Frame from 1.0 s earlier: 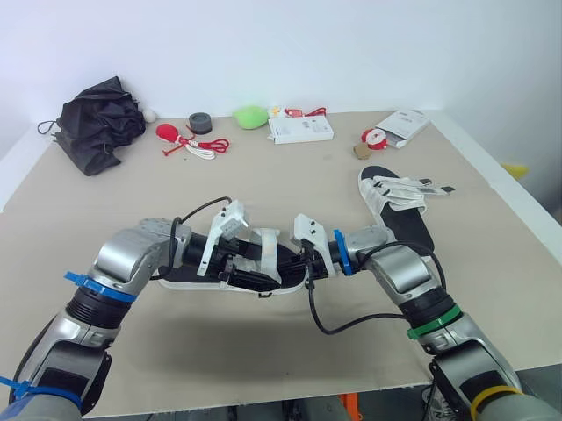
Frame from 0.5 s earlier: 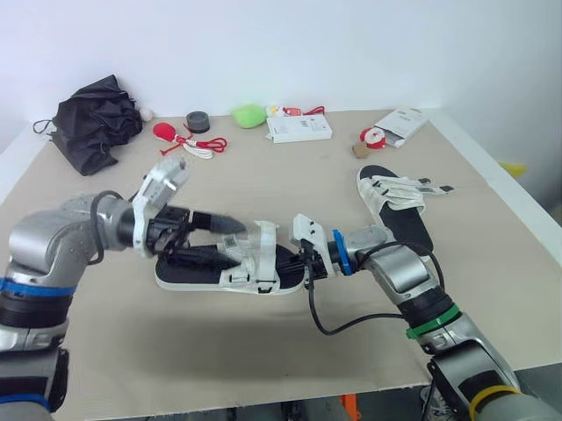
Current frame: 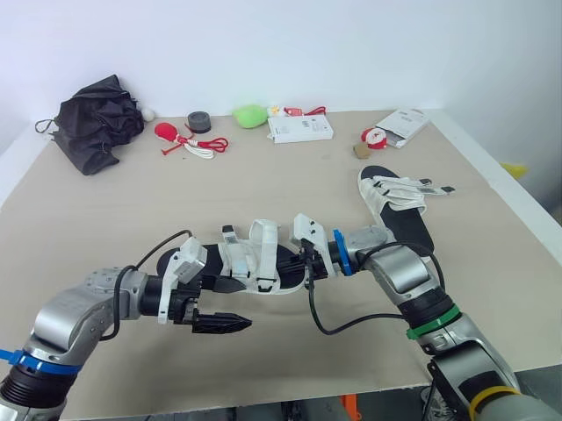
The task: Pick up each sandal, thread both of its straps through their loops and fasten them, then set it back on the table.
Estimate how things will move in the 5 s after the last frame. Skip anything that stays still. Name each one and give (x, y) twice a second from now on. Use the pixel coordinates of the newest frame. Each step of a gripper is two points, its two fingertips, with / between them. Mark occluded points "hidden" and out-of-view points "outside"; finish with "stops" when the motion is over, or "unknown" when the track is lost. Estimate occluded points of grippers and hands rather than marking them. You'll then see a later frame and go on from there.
black sandal with white straps: (233, 265) (236, 263) (238, 261) (237, 261) (236, 261) (235, 261) (235, 261) (238, 257) (241, 252) (246, 250) (249, 252)
left gripper: (252, 323)/(247, 286) (263, 315)/(252, 284) (268, 311)/(256, 287) (265, 315)/(257, 300) (262, 319)/(258, 312) (270, 288)/(268, 284) (280, 247)/(278, 246) (284, 209)/(278, 220) (286, 168)/(275, 195) (233, 210)/(221, 201) (218, 282)/(215, 248)
right gripper: (273, 271)/(273, 266) (274, 270)/(274, 265) (274, 270)/(274, 265) (273, 271)/(273, 266) (272, 272)/(272, 267) (271, 273)/(271, 268) (271, 273)/(271, 268) (271, 273)/(271, 268) (270, 274)/(270, 268) (284, 261)/(284, 256) (313, 277)/(314, 273)

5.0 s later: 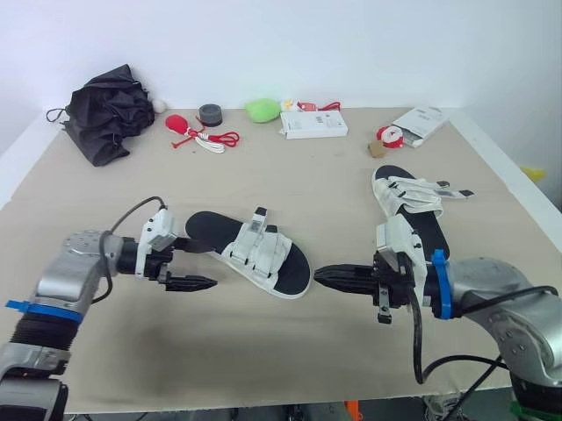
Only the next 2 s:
black sandal with white straps: (249, 252) (252, 254) (249, 247) (210, 212) (151, 194)
left gripper: (218, 282)/(215, 248) (235, 278)/(231, 258) (247, 265)/(241, 257) (223, 220)/(214, 215) (165, 192)/(156, 190)
right gripper: (313, 277)/(314, 273) (310, 278)/(311, 274) (307, 275)/(308, 271) (304, 252)/(305, 247) (299, 212)/(301, 209)

